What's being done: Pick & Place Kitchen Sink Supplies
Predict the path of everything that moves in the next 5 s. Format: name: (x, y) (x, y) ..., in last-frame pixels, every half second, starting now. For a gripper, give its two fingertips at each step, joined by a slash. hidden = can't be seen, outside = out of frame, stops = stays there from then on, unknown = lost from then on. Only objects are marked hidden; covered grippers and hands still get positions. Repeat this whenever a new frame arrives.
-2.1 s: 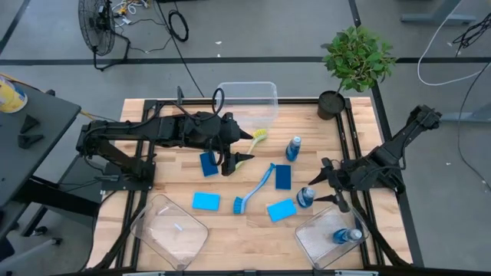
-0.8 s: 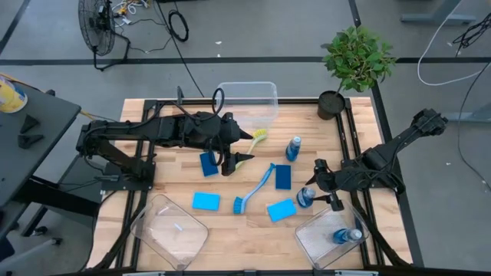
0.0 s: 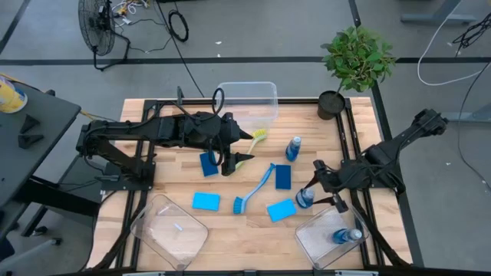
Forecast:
robot's right gripper: (312, 204)/(305, 189) (319, 203)/(311, 188) (319, 203)/(313, 190) (318, 212)/(314, 199) (317, 217)/(314, 206) (312, 204)/(309, 190) (315, 201)/(315, 187) (307, 198)/(310, 184) (306, 197)/(311, 184) (308, 196)/(313, 183) (310, 197)/(314, 187)

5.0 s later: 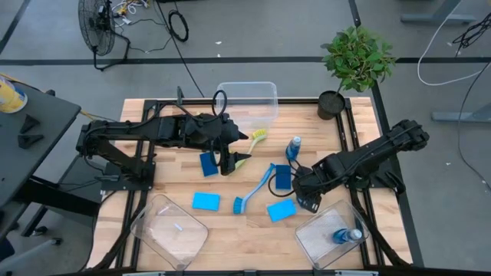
blue dish soap bottle: (305, 198) (306, 197) (311, 194) (311, 192) (317, 198) (326, 209) (336, 213) (341, 213) (341, 215) stops
robot's right gripper: (310, 197)/(314, 187) (311, 195)/(313, 190) (320, 184)/(321, 177) (325, 186)/(321, 179) (334, 196)/(329, 190) (343, 205)/(337, 199) (350, 210)/(343, 205) (355, 208)/(348, 204) (351, 211)/(344, 207) (351, 215)/(343, 210) (352, 217)/(342, 209)

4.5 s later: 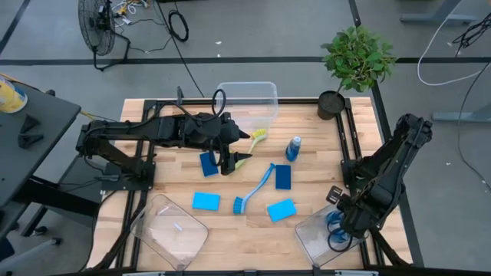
robot's left gripper: (250, 137)/(252, 155) (250, 137)/(252, 155) (250, 137)/(252, 155) (250, 138)/(252, 155) (240, 146)/(240, 158) (230, 151)/(231, 161) (215, 146)/(216, 155) (208, 128)/(211, 137) (207, 122)/(210, 131) stops
robot's right gripper: (351, 215)/(343, 210) (352, 217)/(342, 209) (352, 220)/(340, 210) (324, 200)/(317, 187) (294, 176)/(294, 162) (275, 164)/(279, 150) (276, 149)/(282, 138) (283, 134)/(291, 125) (295, 133)/(305, 128) (292, 134)/(302, 130) (288, 139)/(293, 129)

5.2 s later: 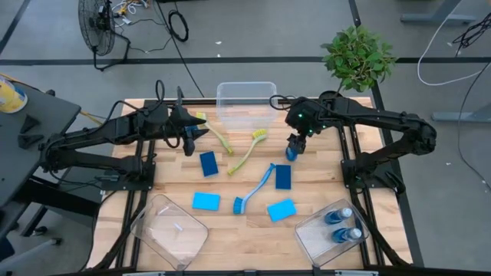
robot's right gripper: (288, 140)/(293, 128) (292, 149)/(296, 137) (293, 147)/(297, 135) (294, 147)/(298, 133) (293, 148)/(296, 135) (293, 148)/(295, 134) (294, 149)/(295, 135) (296, 149)/(297, 136) (296, 145)/(297, 138) (296, 143)/(297, 139) (294, 138)/(295, 133)

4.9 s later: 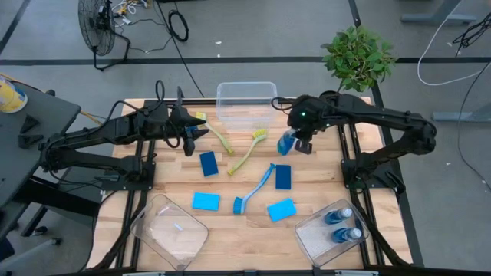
blue dish soap bottle: (288, 141) (302, 169) (315, 197) (324, 218) (323, 230) (322, 241) (325, 248) stops
robot's right gripper: (292, 136)/(293, 131) (304, 151)/(304, 146) (323, 188)/(322, 182) (333, 210)/(333, 205) (327, 230)/(328, 224) (324, 237)/(326, 233) (327, 240)/(330, 236) (328, 238)/(332, 234) (328, 241)/(332, 238) (320, 252)/(328, 242) (321, 252)/(329, 241)

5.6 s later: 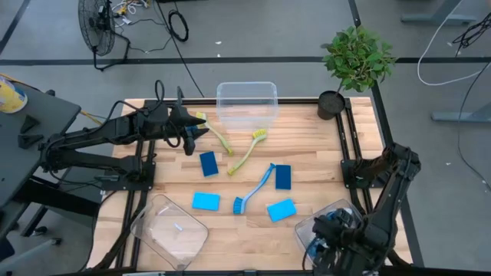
robot's left gripper: (207, 121)/(210, 129) (202, 127)/(206, 134) (196, 120)/(203, 131) (195, 118)/(202, 130) (194, 119)/(200, 131) (189, 117)/(197, 128) (180, 110)/(191, 121) (184, 115)/(195, 126) (182, 118)/(192, 128) (182, 118)/(189, 125) (184, 119)/(188, 124)
robot's right gripper: (314, 245)/(321, 231) (306, 219)/(314, 206) (296, 205)/(303, 192) (287, 182)/(294, 170) (279, 156)/(283, 143) (266, 150)/(268, 138) (277, 149)/(280, 138) (275, 148)/(278, 137) stops

